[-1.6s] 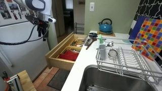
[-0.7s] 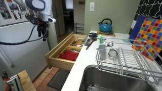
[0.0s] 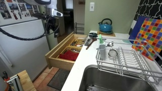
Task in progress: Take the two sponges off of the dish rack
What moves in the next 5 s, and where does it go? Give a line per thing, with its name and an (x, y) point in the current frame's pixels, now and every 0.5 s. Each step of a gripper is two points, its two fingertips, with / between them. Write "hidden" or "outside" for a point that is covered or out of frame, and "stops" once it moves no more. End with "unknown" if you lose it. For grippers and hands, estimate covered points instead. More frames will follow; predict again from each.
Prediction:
green sponge: (101, 40) (101, 40) (101, 40) (101, 40) (101, 40) (101, 40) (101, 40) (101, 39) (101, 37) (100, 34) (95, 32)
gripper: (55, 38)/(49, 35) (72, 34)/(62, 34) (74, 34)/(65, 34) (90, 31)/(81, 34) (100, 35)/(91, 37) (102, 37)/(94, 38) (102, 37)/(99, 37) (102, 35)/(100, 36) (102, 32)/(100, 32) (101, 28)/(100, 28) (97, 27)/(95, 27)

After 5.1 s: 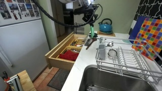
green sponge: (92, 32) (86, 42) (83, 49) (85, 51) (87, 52) (88, 55) stops
gripper: (93, 27)/(92, 27) (86, 37)/(85, 37) (86, 47)/(84, 46) (88, 47)/(86, 46) (92, 47)/(86, 45) (94, 44)/(85, 41) (100, 32)/(90, 32) (103, 31)/(93, 33) (105, 35)/(95, 36) (107, 38)/(98, 39) (105, 40)/(103, 40)

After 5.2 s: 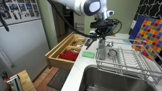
light grey sponge: (103, 43) (103, 38) (102, 30) (87, 37) (83, 46) (84, 50) (84, 50) (83, 49) (84, 49) (86, 49) (90, 52)
gripper: (104, 39)/(104, 39) (106, 31)/(105, 31) (103, 24)/(102, 24) (89, 29)/(88, 29) (85, 42)/(84, 42) (87, 46)/(87, 46) (87, 45)/(86, 45) (87, 44)/(86, 43) (88, 44)/(87, 44) (90, 46)/(89, 45) (93, 47)/(87, 44)

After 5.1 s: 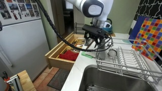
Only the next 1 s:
gripper: (95, 47)/(87, 44) (93, 44)/(85, 39) (92, 34)/(83, 30)

